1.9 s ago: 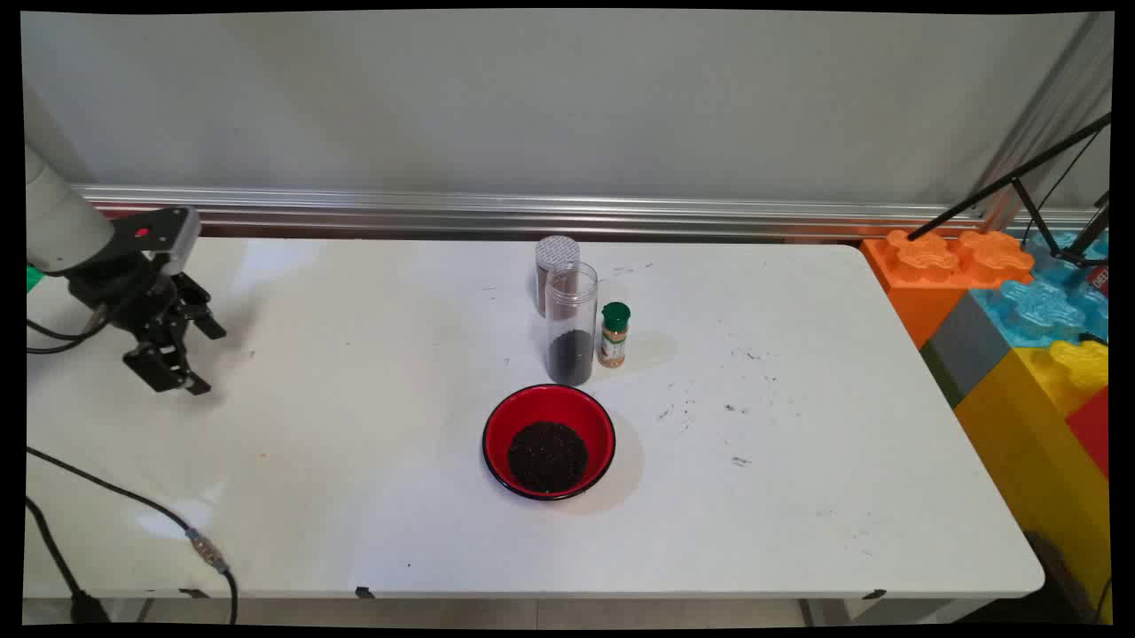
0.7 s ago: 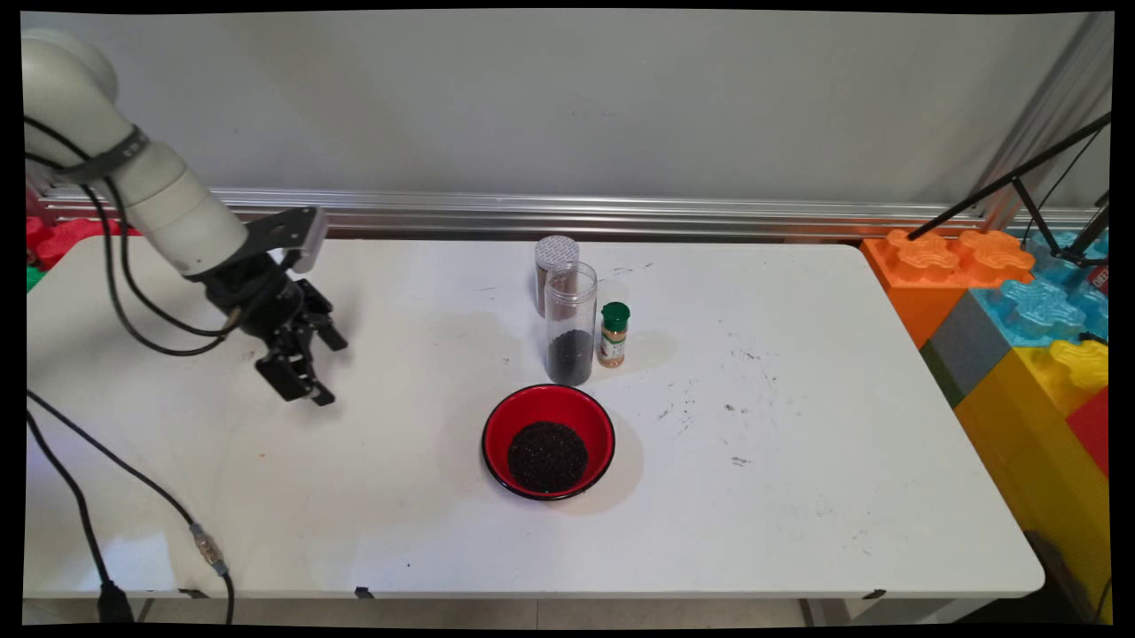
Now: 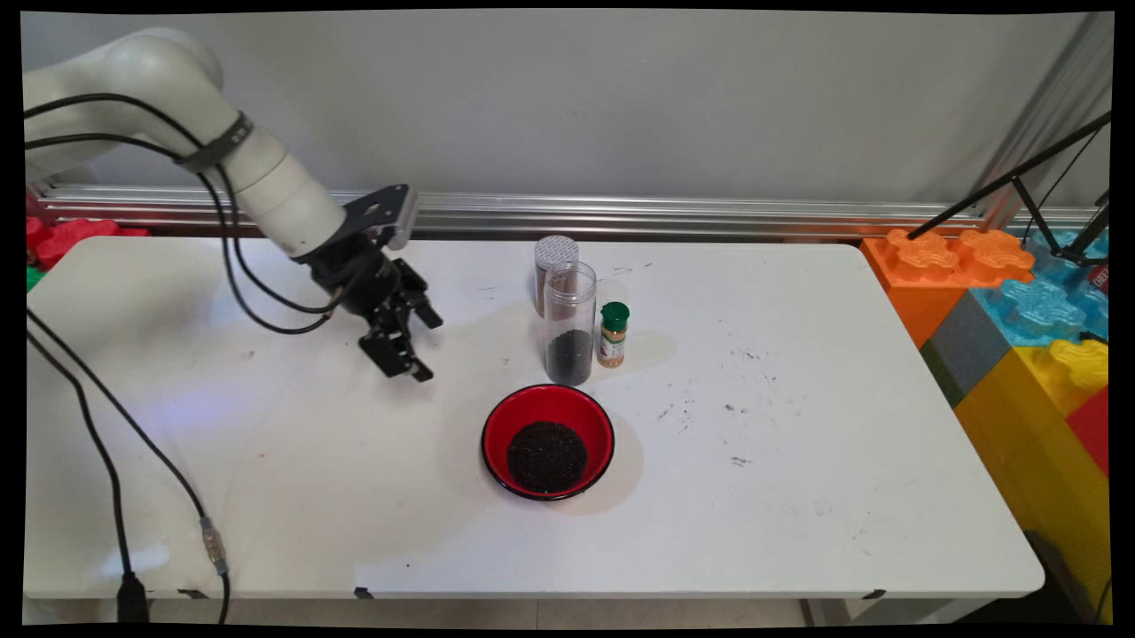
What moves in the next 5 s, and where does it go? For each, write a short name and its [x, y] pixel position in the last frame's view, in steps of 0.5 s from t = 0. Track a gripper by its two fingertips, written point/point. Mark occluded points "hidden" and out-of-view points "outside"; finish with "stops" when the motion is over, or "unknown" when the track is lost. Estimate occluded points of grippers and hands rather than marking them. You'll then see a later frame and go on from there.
black two-finger gripper: [427, 378]/[438, 323] [476, 364]/[488, 311] [520, 356]/[532, 303] [543, 345]/[555, 291] [548, 338]/[560, 283] [547, 336]/[560, 282] [553, 333]/[566, 280] [564, 332]/[575, 282] [569, 335]/[580, 287] [575, 339]/[585, 288] [581, 342]/[592, 290]

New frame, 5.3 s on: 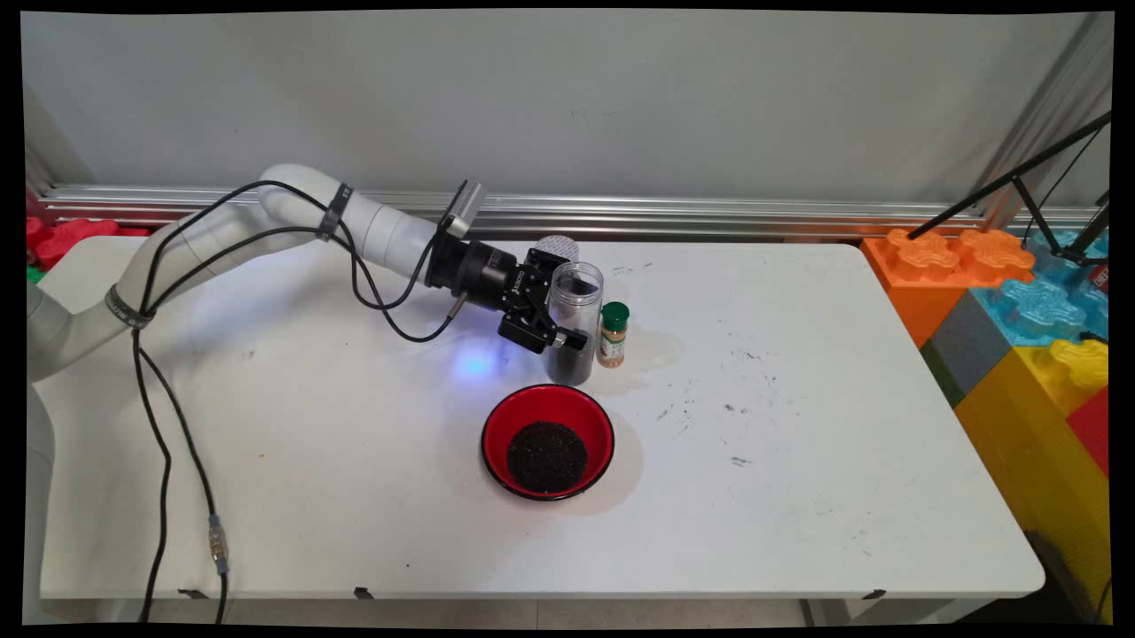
clear plastic jar of black seeds: [575, 323] [574, 323] [573, 323] [571, 323] [570, 316] [569, 308] [567, 299] [567, 285] [567, 271] [567, 259] [563, 282]
black two-finger gripper: [585, 342]/[596, 291] [589, 340]/[598, 289] [587, 339]/[596, 285] [584, 337]/[594, 284] [585, 327]/[593, 277] [587, 314]/[591, 270] [589, 301]/[589, 262] [589, 291]/[591, 248] [590, 281]/[594, 234] [590, 273]/[596, 224] [581, 305]/[596, 256]

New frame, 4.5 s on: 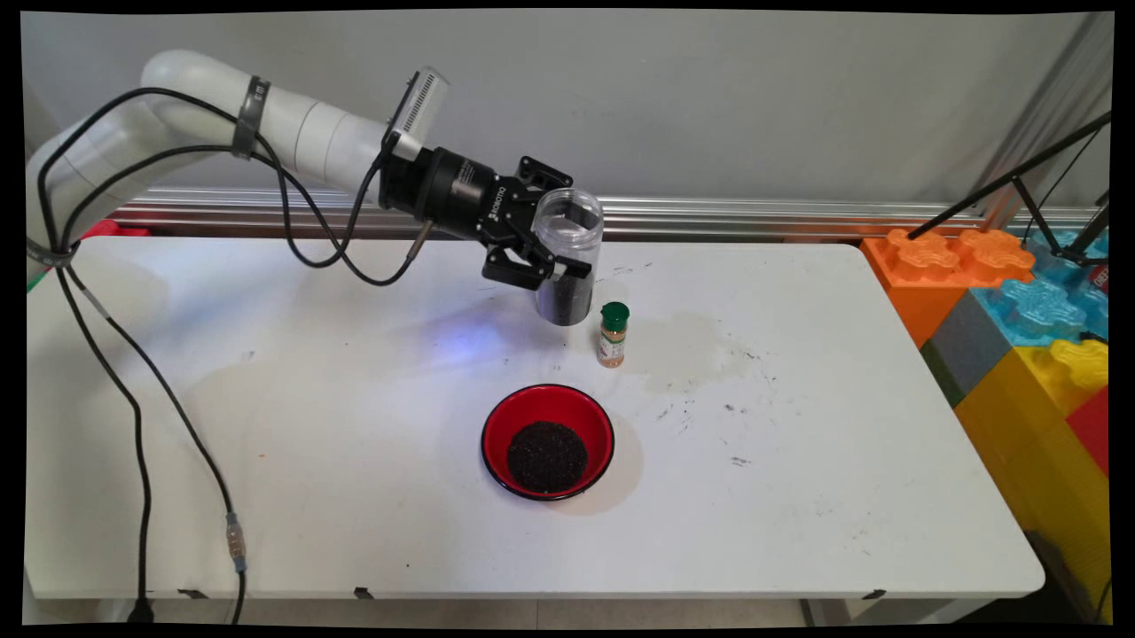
clear plastic jar of black seeds: [567, 257] [563, 280] [559, 304] [556, 317] [555, 312] stops
black two-finger gripper: [591, 271]/[596, 222] [582, 303]/[596, 253] [573, 335]/[596, 285] [567, 353]/[594, 309] [564, 347]/[590, 315] [559, 347]/[589, 316] [558, 348]/[589, 319] [557, 349]/[589, 322] stops

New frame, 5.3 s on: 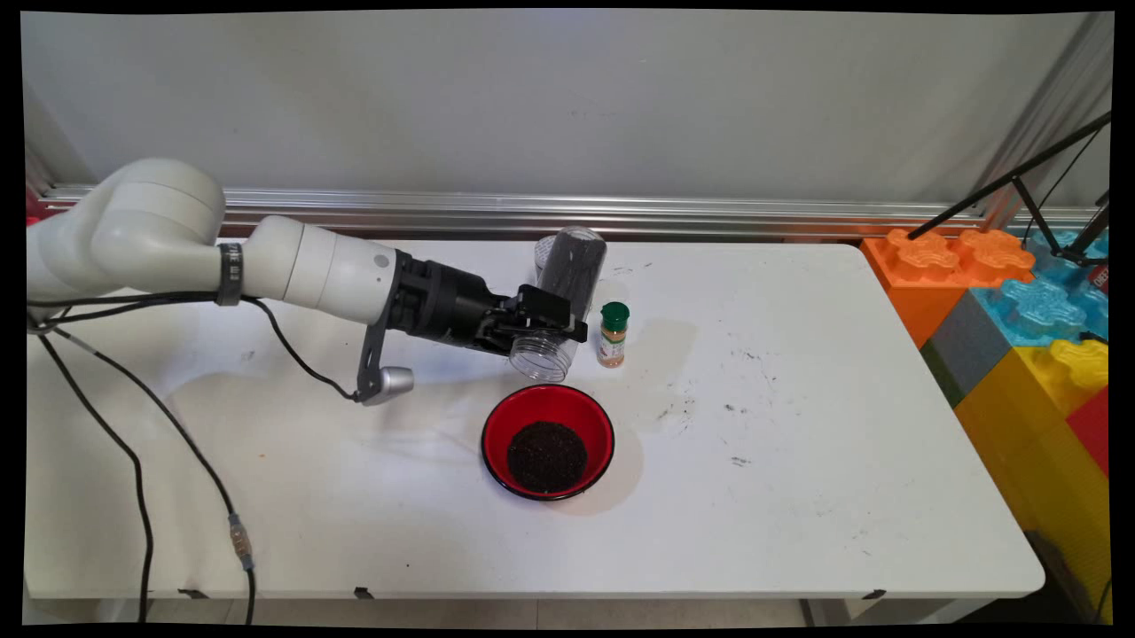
clear plastic jar of black seeds: [559, 305] [564, 308] [571, 311] [578, 312] [583, 311] [586, 309] stops
black two-finger gripper: [560, 351]/[587, 331] [565, 354]/[592, 336] [574, 359]/[598, 341] [582, 362]/[605, 344] [586, 363]/[609, 345] [589, 361]/[612, 342] stops

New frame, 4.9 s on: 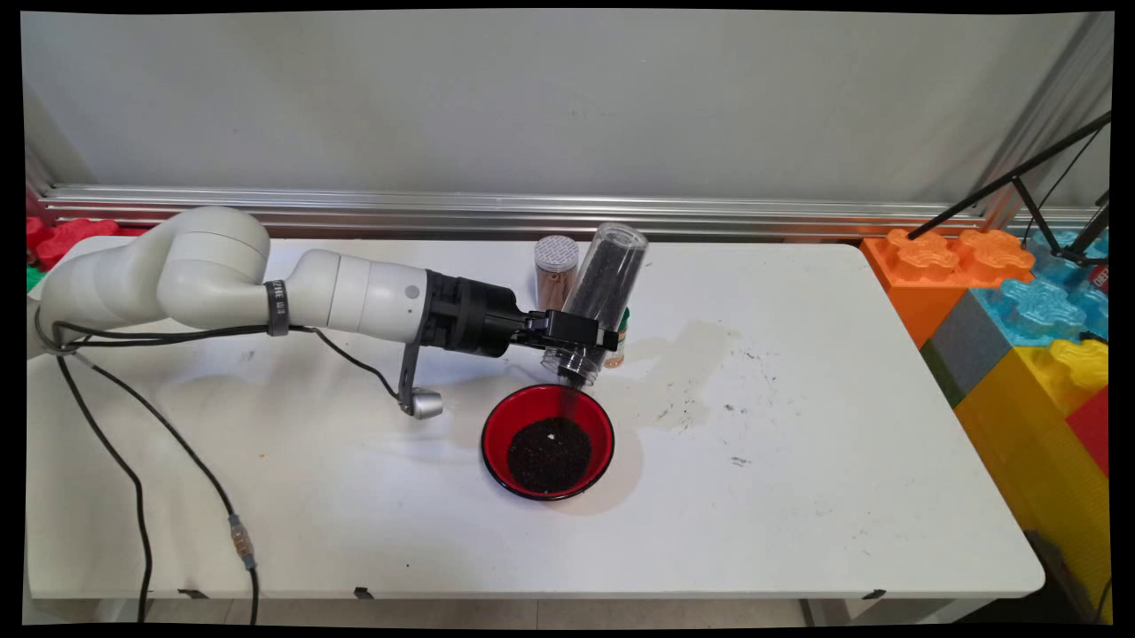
clear plastic jar of black seeds: [594, 305] [594, 305] [594, 306] [594, 308] [593, 314] [589, 322] [585, 328] stops
black two-finger gripper: [596, 360]/[619, 340] [595, 361]/[618, 342] [593, 362]/[616, 343] [592, 364]/[615, 345] [590, 371]/[613, 351] [586, 379]/[609, 360] [582, 385]/[605, 367] stops

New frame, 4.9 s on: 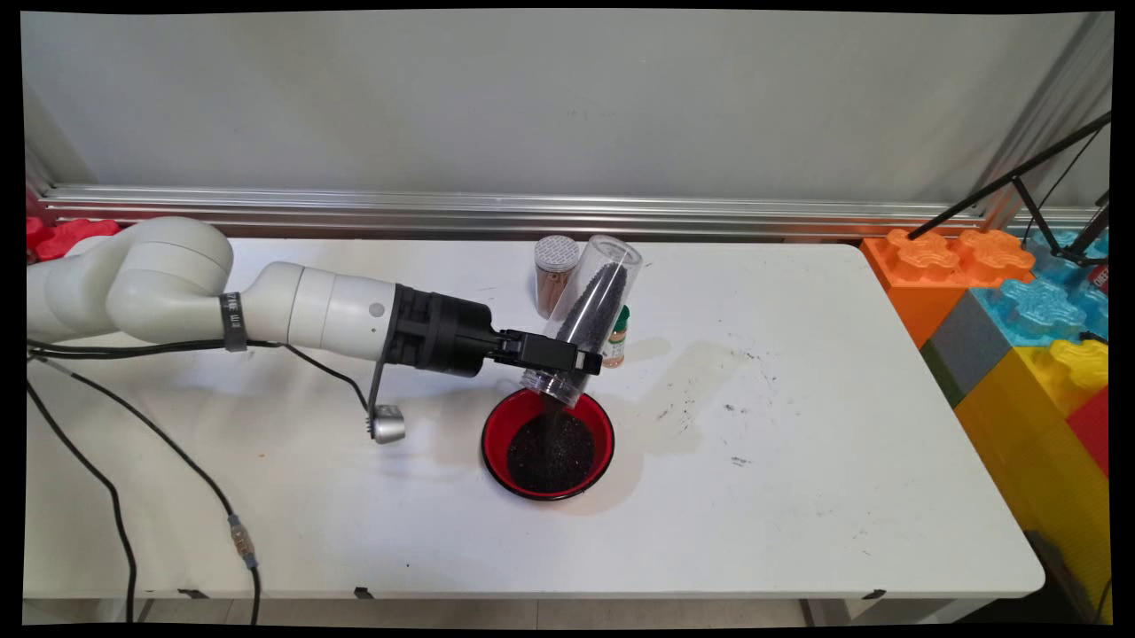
clear plastic jar of black seeds: [582, 321] [568, 321] [557, 326] [546, 331] [534, 329] [526, 314] [523, 287] [530, 278] [538, 267] [543, 261] [547, 256]
black two-finger gripper: [578, 383]/[601, 363] [569, 374]/[593, 351] [561, 371]/[588, 343] [554, 374]/[582, 335] [544, 369]/[571, 322] [538, 349]/[562, 300] [541, 323]/[559, 271] [552, 306]/[564, 253] [565, 283]/[572, 234] [574, 264]/[575, 222] [581, 252]/[580, 214]

